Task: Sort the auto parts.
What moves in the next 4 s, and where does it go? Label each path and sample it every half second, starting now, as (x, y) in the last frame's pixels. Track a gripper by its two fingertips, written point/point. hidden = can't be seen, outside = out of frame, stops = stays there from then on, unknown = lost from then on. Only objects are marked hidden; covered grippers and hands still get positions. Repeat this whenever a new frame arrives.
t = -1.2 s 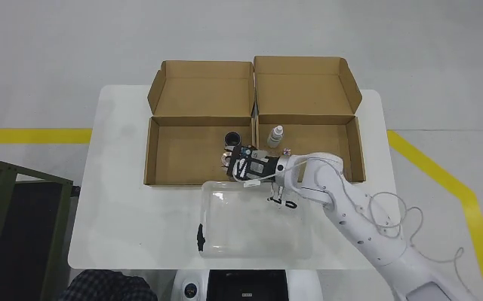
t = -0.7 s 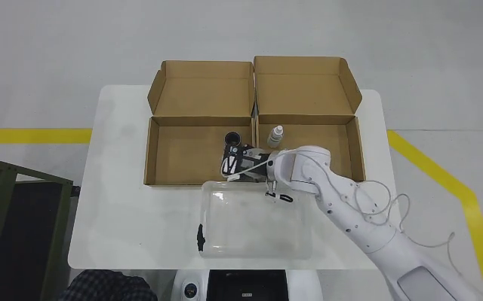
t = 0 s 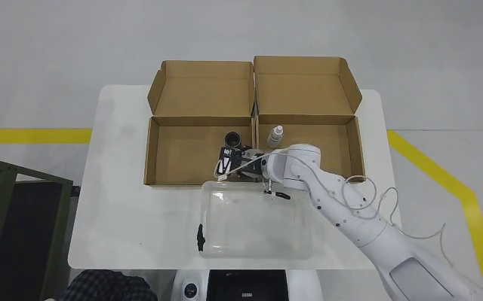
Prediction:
robot's right gripper: (227, 168)/(229, 154) (227, 167)/(229, 155) (226, 171)/(229, 152) (219, 168)/(223, 147) (241, 176)/(249, 152) (284, 176)/(297, 152) (331, 187)/(369, 149) (347, 189)/(388, 155) unknown

